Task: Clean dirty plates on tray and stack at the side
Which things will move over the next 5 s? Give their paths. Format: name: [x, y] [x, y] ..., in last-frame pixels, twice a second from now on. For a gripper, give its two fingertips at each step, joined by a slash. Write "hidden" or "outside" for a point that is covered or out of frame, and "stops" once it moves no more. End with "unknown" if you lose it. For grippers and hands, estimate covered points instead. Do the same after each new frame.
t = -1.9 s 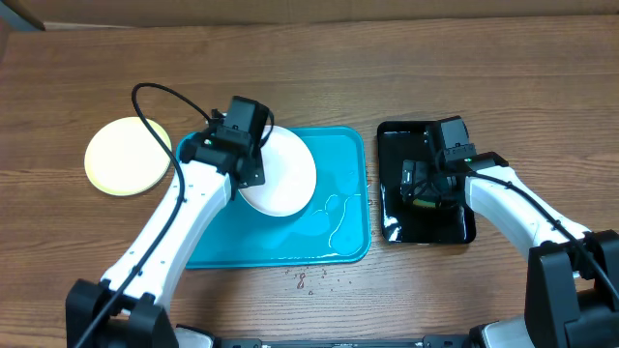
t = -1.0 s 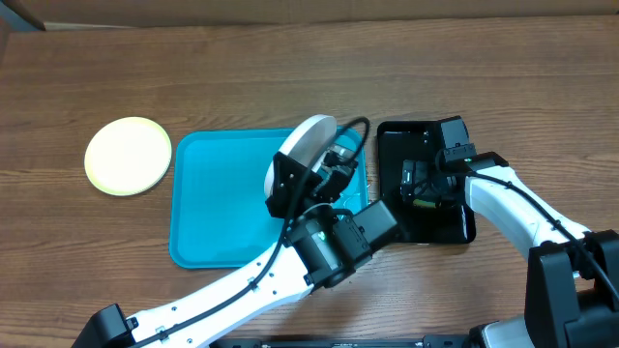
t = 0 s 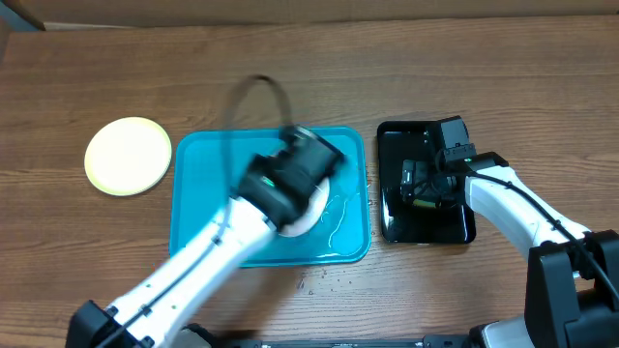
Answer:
white plate: [292, 191] [201, 142] [106, 145] [122, 156] stops
robot's left gripper: [261, 168]/[262, 168] [155, 156]/[155, 156] [71, 177]/[71, 176] [63, 194]/[87, 166] [152, 160]/[176, 129] [227, 164]/[266, 156] [229, 165]/[270, 161] stops
robot's right gripper: [410, 182]/[455, 184] [410, 182]/[455, 184] [410, 182]/[455, 184] [410, 182]/[455, 184] [410, 182]/[455, 184] [410, 182]/[455, 184] [410, 182]/[455, 184] [416, 161]/[463, 165] [481, 158]/[542, 159] [549, 226]/[614, 224] [534, 193]/[599, 190]

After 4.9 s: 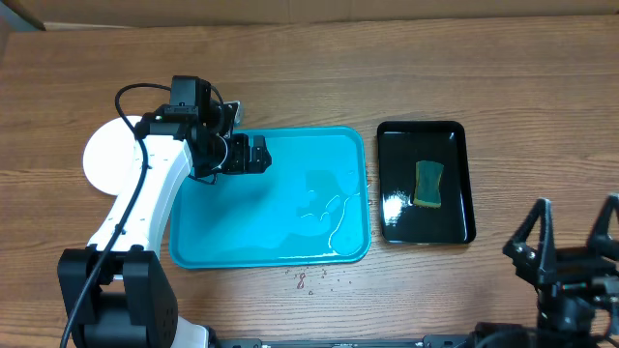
robot's left gripper: [228, 165]/[270, 161] [228, 165]/[270, 161] [228, 165]/[270, 161] [228, 165]/[270, 161] [228, 165]/[270, 161] [228, 165]/[270, 161] [225, 158]/[268, 155] [180, 151]/[241, 165] [163, 226]/[228, 245] [137, 202]/[215, 226] [163, 188]/[219, 194]
robot's right gripper: [545, 198]/[612, 196] [514, 187]/[572, 184] [486, 184]/[537, 185] [454, 199]/[506, 194] stops

